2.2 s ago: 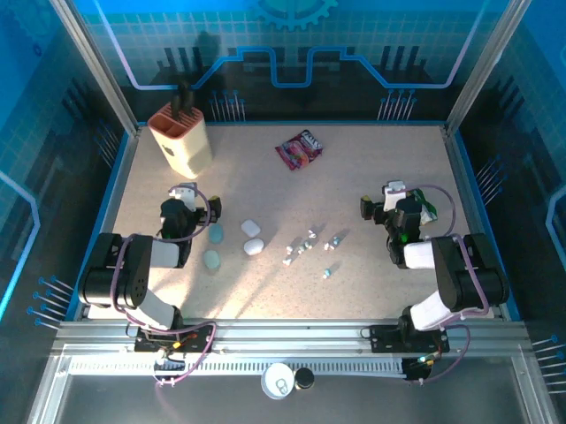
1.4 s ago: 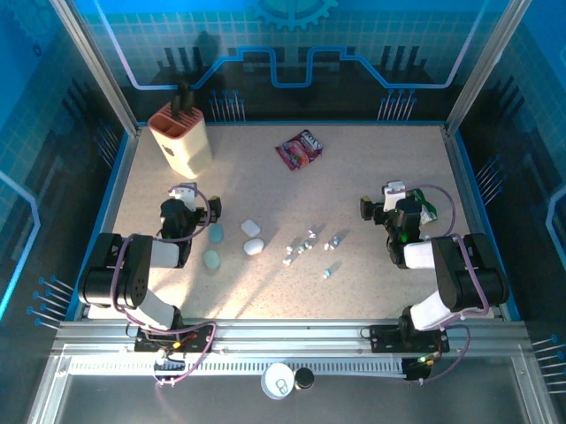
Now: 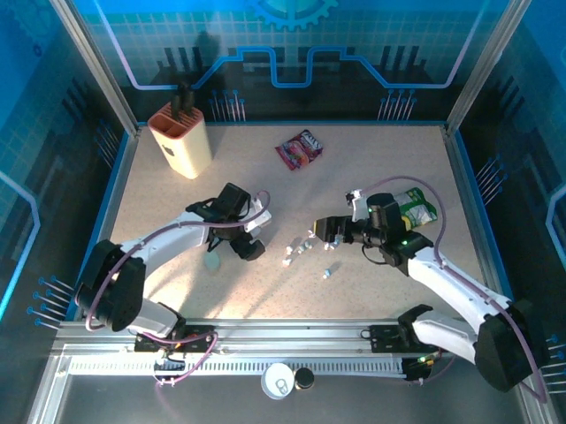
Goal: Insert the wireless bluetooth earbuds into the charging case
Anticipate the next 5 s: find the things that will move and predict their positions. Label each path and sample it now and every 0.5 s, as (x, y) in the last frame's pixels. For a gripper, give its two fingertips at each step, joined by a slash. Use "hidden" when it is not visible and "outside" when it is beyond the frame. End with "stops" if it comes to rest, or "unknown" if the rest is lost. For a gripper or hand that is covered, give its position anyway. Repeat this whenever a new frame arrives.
white charging case: (254, 246) hidden hidden hidden (291, 241) (294, 241) (296, 231) (299, 218) (303, 208) (303, 212) (302, 214)
robot's left gripper: (243, 227)/(259, 249) (245, 237)/(257, 255) (248, 246)/(256, 257) (256, 241)/(262, 251) (283, 236)/(286, 247) (291, 237)/(293, 249) (291, 233)/(296, 251) (293, 209)/(306, 236) (297, 209)/(304, 234) (304, 214)/(306, 233) (304, 213)/(307, 230)
robot's right gripper: (317, 225)/(339, 222) (313, 229)/(336, 228) (314, 229)/(337, 228) (319, 225)/(337, 233) (305, 230)/(313, 240) (295, 239)/(302, 245) (296, 238)/(299, 240) (305, 213)/(305, 217) (312, 208)/(311, 212) (311, 213)/(310, 217) (311, 214)/(309, 218)

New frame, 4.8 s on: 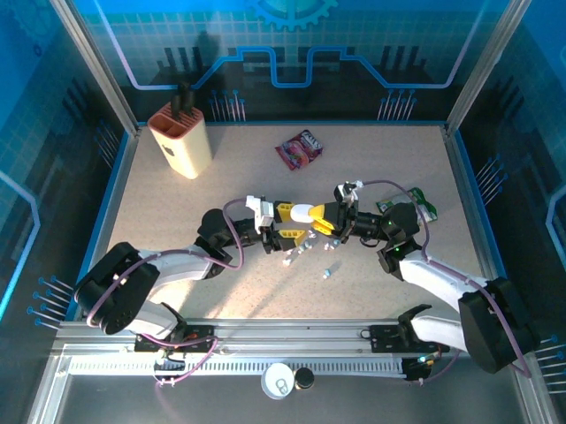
white charging case: (302, 213) (302, 216) (302, 216) (302, 216) (303, 217) (303, 219) (303, 223) stops
robot's left gripper: (304, 213)/(306, 231) (304, 210)/(306, 229) (305, 210)/(308, 229) (306, 212)/(308, 227) (306, 212)/(308, 227) (306, 216)/(307, 228) (304, 221)/(305, 234) (303, 224)/(303, 236) stops
robot's right gripper: (311, 214)/(309, 218) (310, 217)/(309, 221) (310, 217)/(309, 221) (310, 216)/(309, 220) (310, 216)/(309, 220) (319, 208)/(316, 220) (323, 216)/(336, 200) (311, 238)/(325, 209) (312, 228)/(329, 200) (313, 213)/(333, 189) (312, 220)/(327, 193)

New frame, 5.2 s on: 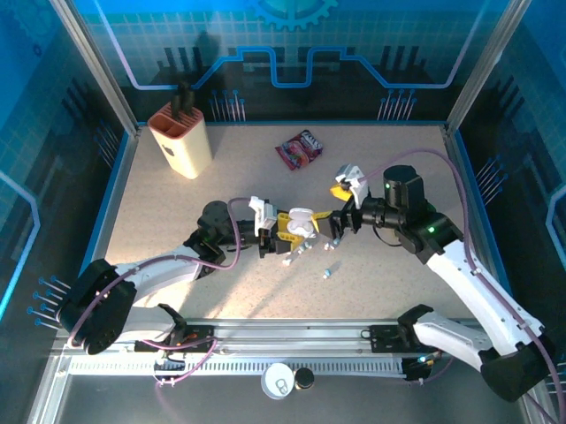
white charging case: (301, 223) (287, 215) (277, 207) (273, 202) (271, 202) (270, 202) (269, 204) (269, 205) (268, 207) stops
robot's left gripper: (302, 225)/(303, 237) (290, 217)/(292, 228) (277, 206)/(281, 217) (273, 203)/(277, 213) (272, 204)/(276, 215) (272, 204)/(276, 214) (271, 206)/(275, 217) (271, 207)/(274, 218) (270, 208)/(274, 219) (270, 211)/(273, 221) (270, 213)/(273, 223)
robot's right gripper: (314, 216)/(330, 193) (339, 220)/(356, 221) (306, 252)/(319, 253) (287, 258)/(299, 259) (280, 258)/(290, 259) (277, 256)/(286, 258) (281, 260)/(289, 262) (280, 261)/(285, 262) (279, 260)/(282, 261) (306, 245)/(310, 245) (354, 245)/(358, 245)

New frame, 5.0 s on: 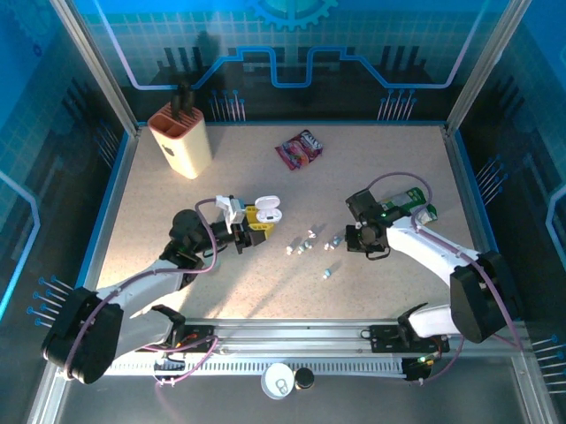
white charging case: (269, 211) (271, 212) (289, 208) (291, 208) (291, 208) (291, 208) (290, 209) (290, 209) (289, 208) (274, 202) (263, 199)
robot's left gripper: (270, 213)/(273, 223) (272, 215)/(276, 225) (289, 211)/(294, 220) (291, 210)/(297, 219) (292, 210)/(298, 220) (292, 210)/(298, 219) (291, 211)/(297, 220) (291, 212)/(297, 222) (291, 211)/(297, 221) (268, 203)/(276, 212) (261, 200)/(269, 209)
robot's right gripper: (353, 245)/(358, 245) (355, 242)/(360, 242) (331, 214)/(336, 214) (305, 209)/(310, 208) (291, 208)/(296, 207) (289, 209)/(294, 209) (289, 211)/(294, 210) (289, 216)/(295, 214) (286, 214)/(296, 212) (311, 215)/(321, 215) (287, 232)/(297, 232)

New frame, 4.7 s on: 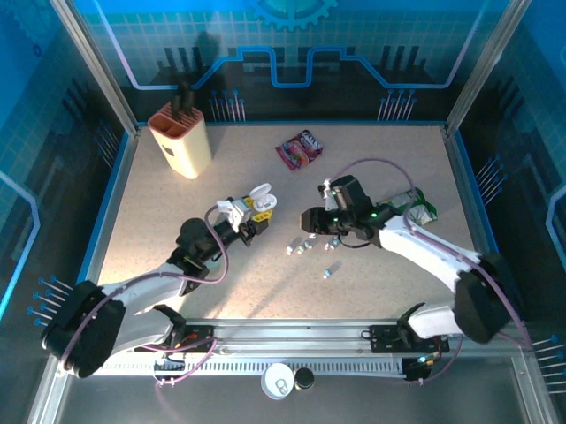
white charging case: (263, 198) (263, 200) (263, 201) (264, 201) (264, 203) (265, 203) (266, 205) (267, 207) (272, 211) (277, 216) (279, 217)
white earbud: (269, 201) (269, 202) (270, 204) (270, 204) (271, 206) (271, 206) (272, 208) (273, 210) (277, 216) (281, 222) (282, 223)
white earbud: (290, 250) (290, 250) (290, 250) (288, 252) (286, 253) (285, 254) hidden hidden hidden (276, 221) (275, 221)
robot's left gripper: (263, 200)/(271, 209) (262, 202)/(270, 211) (263, 204)/(271, 214) (263, 204)/(271, 214) (264, 205)/(272, 215) (265, 205)/(272, 215) (265, 205)/(272, 215) (267, 209)/(274, 219) (275, 219)/(280, 229) (279, 220)/(283, 230) (280, 221)/(284, 231)
robot's right gripper: (303, 222)/(313, 223) (283, 238)/(293, 238) (283, 244)/(292, 244) (283, 249)/(291, 249) (281, 250)/(289, 250) (281, 250)/(287, 251) (283, 249)/(288, 249) (305, 217)/(309, 216) (307, 210)/(311, 206) (286, 219)/(289, 215) (285, 219)/(288, 215)

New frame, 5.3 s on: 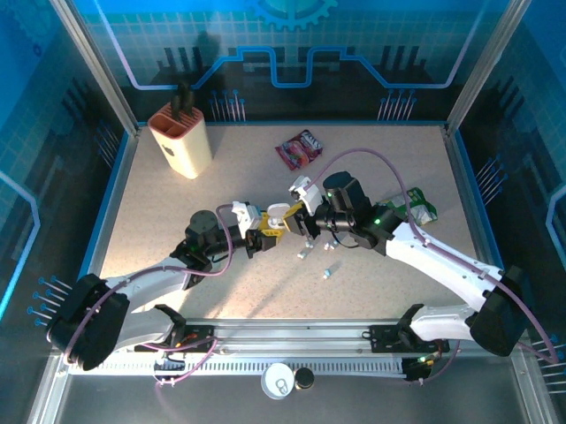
white charging case: (279, 216) (279, 216) (280, 219) (281, 220) (283, 217) (284, 212) (284, 208) (295, 205) stops
robot's left gripper: (279, 220)/(284, 230) (279, 220)/(284, 230) (280, 220)/(284, 230) (280, 223)/(284, 234) (282, 217)/(286, 228) (286, 206)/(290, 217) (287, 206)/(290, 218) (278, 201)/(289, 231) (262, 207)/(278, 235) (242, 204)/(268, 214) (231, 224)/(259, 215)
robot's right gripper: (285, 219)/(288, 215) (283, 221)/(289, 214) (283, 211)/(293, 200) (275, 212)/(281, 206) (290, 201)/(303, 196) (288, 212)/(297, 216) (289, 205)/(292, 207) (302, 199)/(305, 202) (295, 202)/(298, 204) (294, 200)/(305, 205) (307, 185)/(322, 186)

